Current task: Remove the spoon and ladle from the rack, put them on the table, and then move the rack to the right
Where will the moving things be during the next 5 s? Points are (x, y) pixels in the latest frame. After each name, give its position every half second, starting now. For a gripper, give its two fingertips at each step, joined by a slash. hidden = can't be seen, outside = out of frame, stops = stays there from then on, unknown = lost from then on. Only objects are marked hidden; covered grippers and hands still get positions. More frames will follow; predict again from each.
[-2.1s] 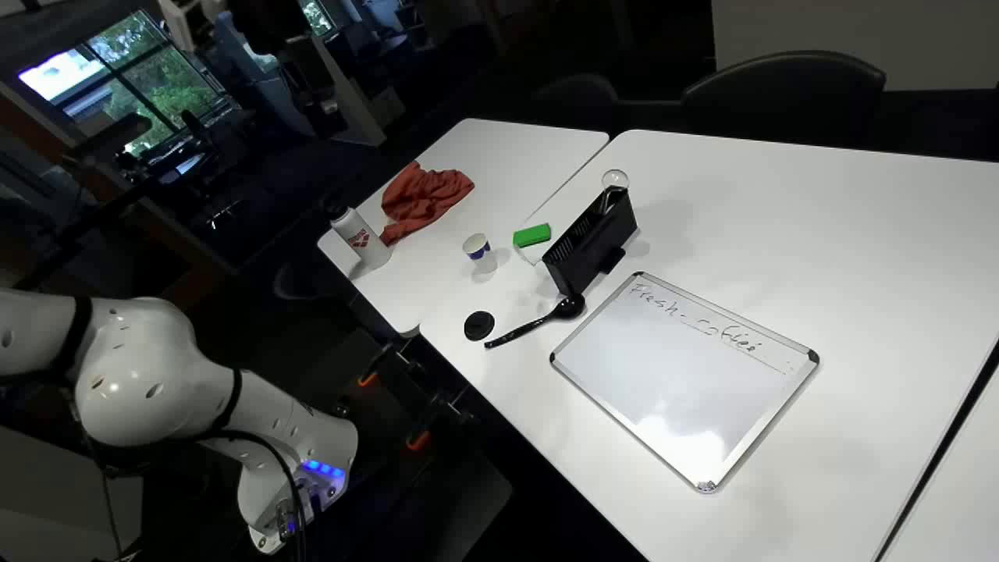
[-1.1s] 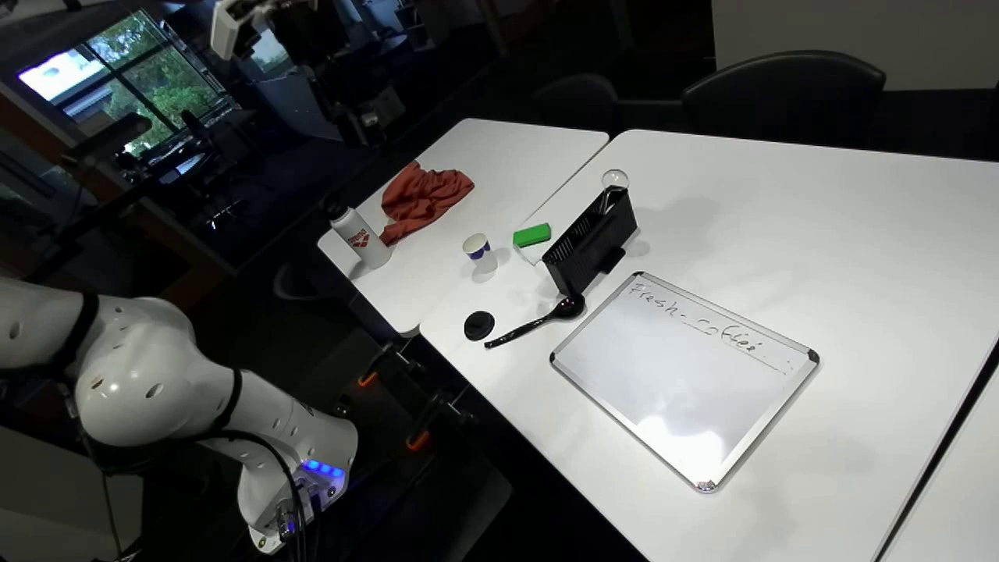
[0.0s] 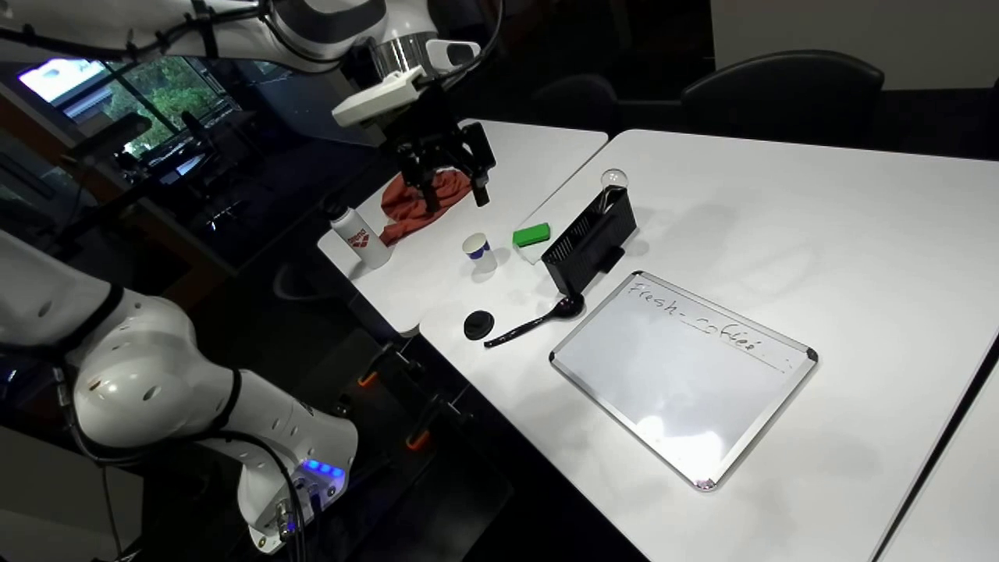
clear plastic spoon: (539, 261) (539, 261) (539, 261) (539, 261) (539, 261) (539, 261) (538, 261) (536, 259) (531, 249) (529, 234) (528, 219)
gripper: (484, 204)/(439, 211) (528, 198)/(482, 216) (534, 216)/(492, 232) (533, 218)/(491, 233) (532, 225)/(492, 239) (537, 237)/(498, 250) (532, 247)/(506, 255) (522, 252)/(519, 253) (514, 239)/(511, 240) (490, 202)/(486, 203) (481, 203)/(478, 206)

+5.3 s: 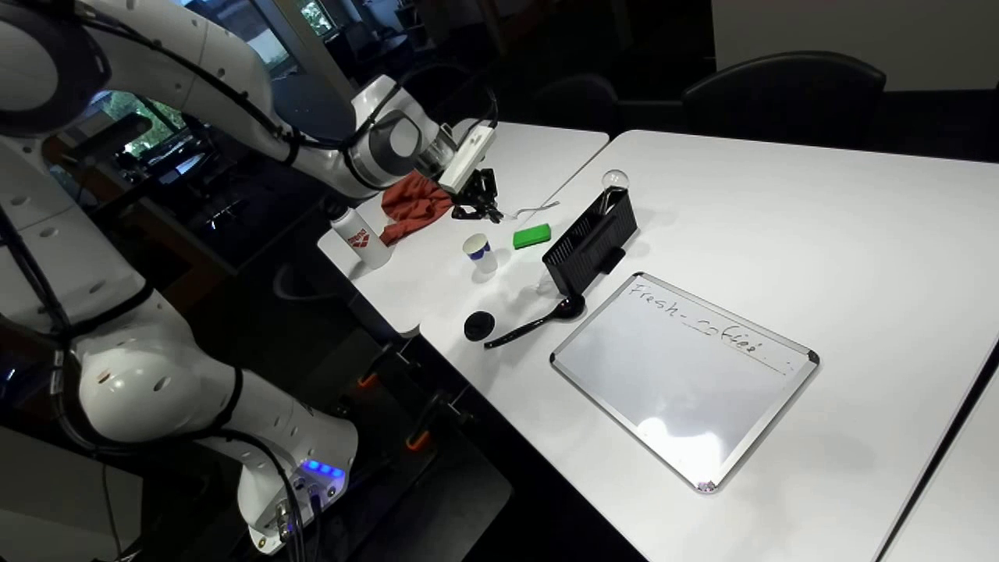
clear plastic spoon: (528, 209) (533, 210) (538, 210) (543, 212) (543, 230) (545, 241) (545, 248) (542, 254) stops
gripper: (499, 217)/(498, 220) (516, 229)/(514, 232) (519, 233)/(518, 235) (520, 228)/(520, 231) (522, 246)/(521, 249) (526, 242)/(525, 244) (528, 259)/(527, 262) (525, 238)/(515, 259) (526, 189)/(510, 222) (550, 155)/(527, 189) (552, 156)/(529, 189)

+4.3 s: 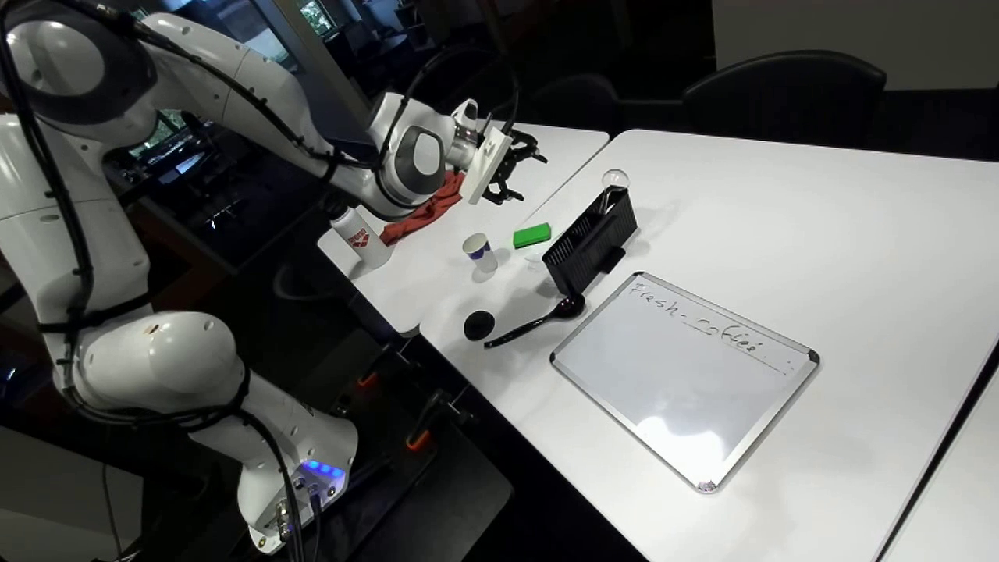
gripper: (543, 160)/(523, 195) (552, 156)/(529, 189) (555, 151)/(531, 181) (570, 146)/(544, 170) (574, 140)/(547, 161) (588, 155)/(561, 162) (596, 157)/(572, 156) (600, 163)/(576, 162) (601, 186)/(578, 182) (611, 189)/(589, 182) (619, 202)/(601, 195)

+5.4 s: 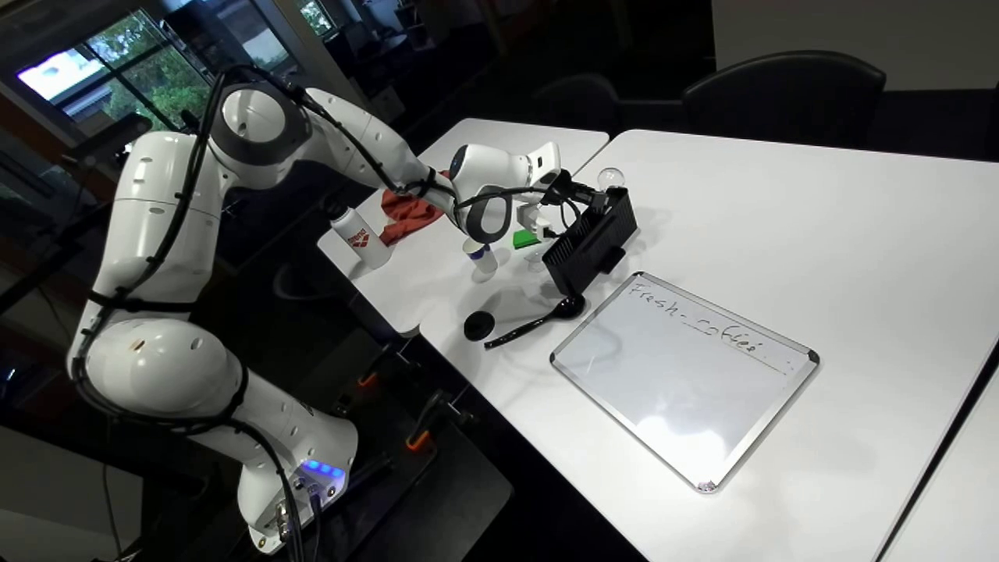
clear plastic ladle: (612, 203) (587, 169) (562, 134) (558, 128) (557, 123) (584, 118) (651, 118) (723, 174) (777, 246) (789, 279) (804, 312)
gripper: (615, 201)/(608, 198) (598, 177)/(597, 177) (573, 115)/(572, 115) (585, 90)/(584, 90) (564, 104)/(564, 104) (596, 94)/(595, 94) (671, 90)/(670, 90) (756, 141)/(755, 140) (819, 252)/(819, 250) (830, 277)/(830, 276) (844, 311)/(844, 310)

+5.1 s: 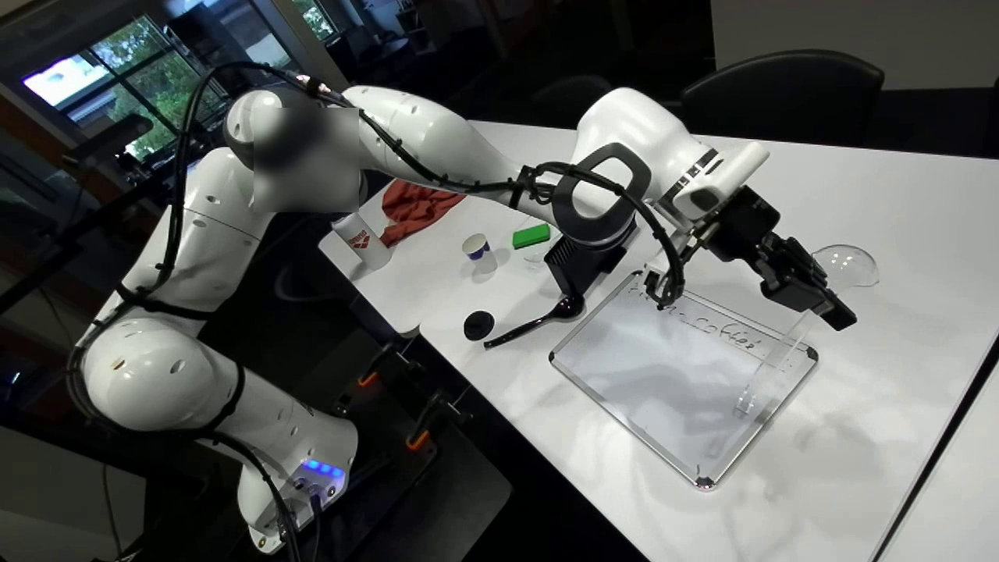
clear plastic ladle: (805, 317) (817, 375) (819, 403) (821, 429) (825, 443) (830, 456) (846, 489) (851, 489) (855, 490) stops
gripper: (851, 320)/(851, 318) (879, 384)/(877, 382) (837, 414)/(835, 412) (842, 436)/(840, 433) (838, 449)/(835, 446) (837, 449)/(823, 438) (864, 436)/(813, 401) (884, 313)/(814, 287) (778, 236)/(725, 223) (689, 206)/(644, 197) (636, 220)/(594, 214)

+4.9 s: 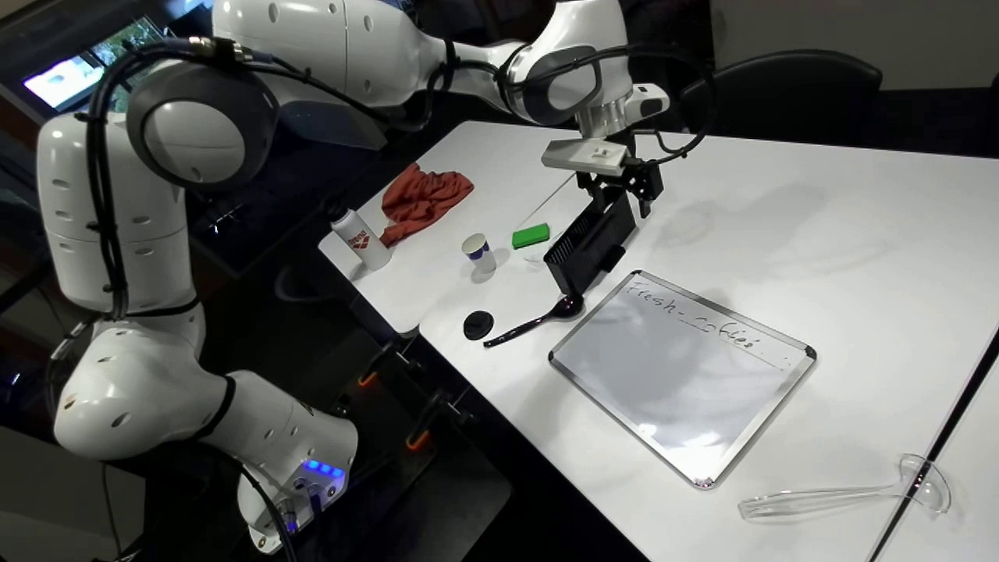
gripper: (645, 215)/(602, 208) (639, 220)/(596, 214) (631, 211)/(591, 208) (612, 214)/(575, 213) (603, 200)/(567, 200) (587, 207)/(553, 205) (588, 214)/(557, 211) (589, 226)/(558, 222) (584, 239)/(565, 236) (579, 241)/(577, 241) (580, 230)/(578, 230)

